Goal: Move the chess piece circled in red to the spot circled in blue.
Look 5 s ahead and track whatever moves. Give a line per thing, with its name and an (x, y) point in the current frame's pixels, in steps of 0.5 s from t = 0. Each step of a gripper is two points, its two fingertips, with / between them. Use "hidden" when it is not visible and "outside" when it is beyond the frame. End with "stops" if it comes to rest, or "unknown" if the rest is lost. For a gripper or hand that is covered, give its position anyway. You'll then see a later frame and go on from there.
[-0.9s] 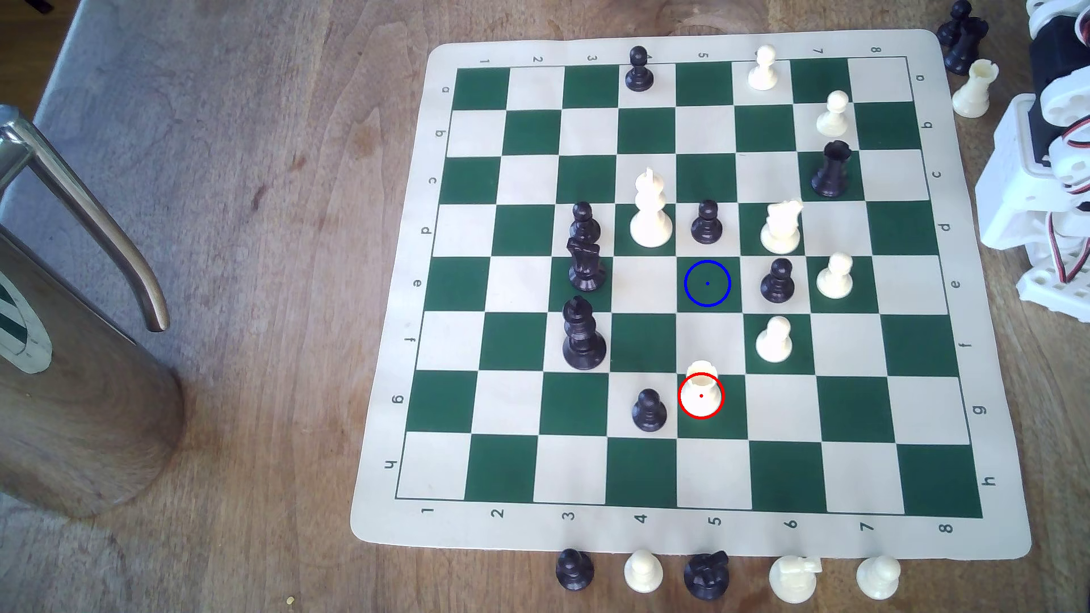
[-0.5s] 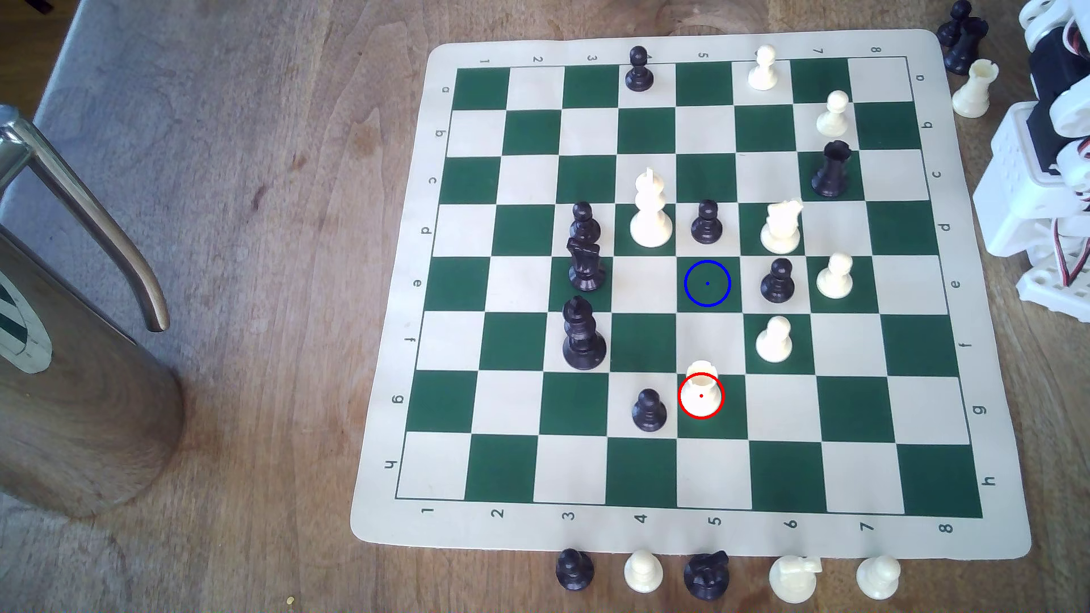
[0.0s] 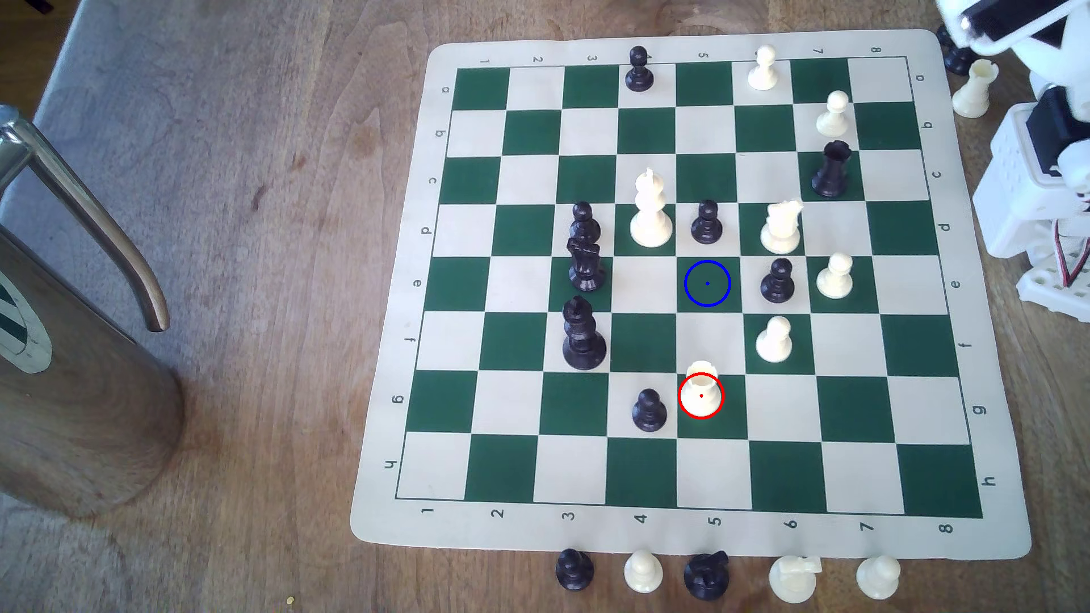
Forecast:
white chess piece: (702, 388) (702, 388) (702, 388) (702, 388) (702, 388) (702, 388) (702, 388) (702, 388) (700, 385) (693, 342) (699, 276)
gripper: outside (740, 121)/(721, 70) (768, 247)/(759, 196) (740, 326)/(738, 288) (720, 376)/(717, 328) (711, 383)/(710, 349) (698, 401)/(698, 362) (690, 420)/(691, 389) (690, 419)/(691, 404) (671, 369)/(671, 355) (703, 274)/(704, 261)

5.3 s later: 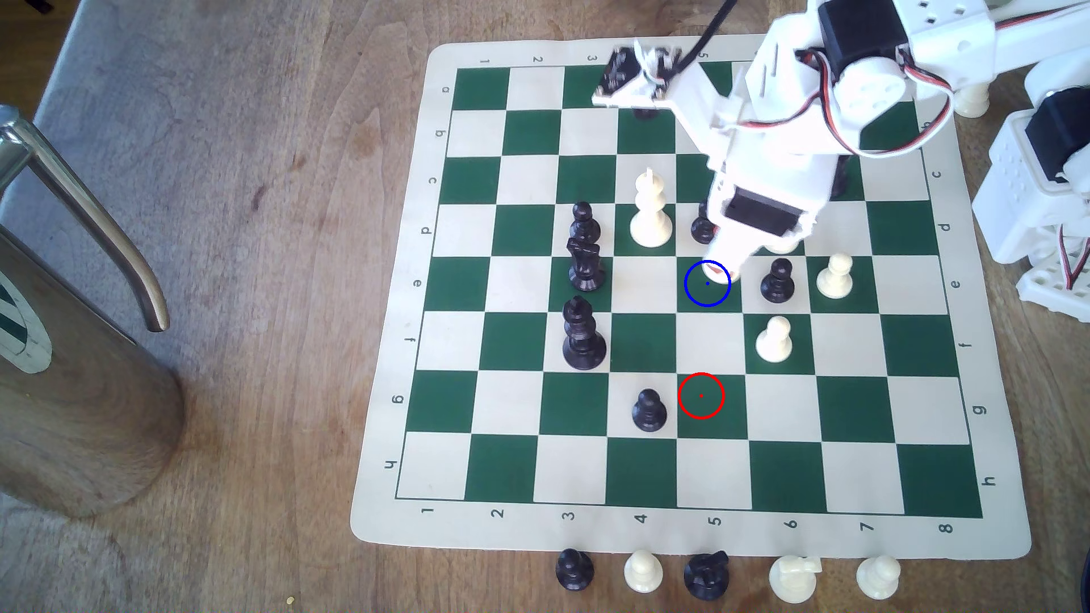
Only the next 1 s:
gripper: (712, 272)/(713, 259) (697, 279)/(699, 266) (695, 291)/(696, 282)

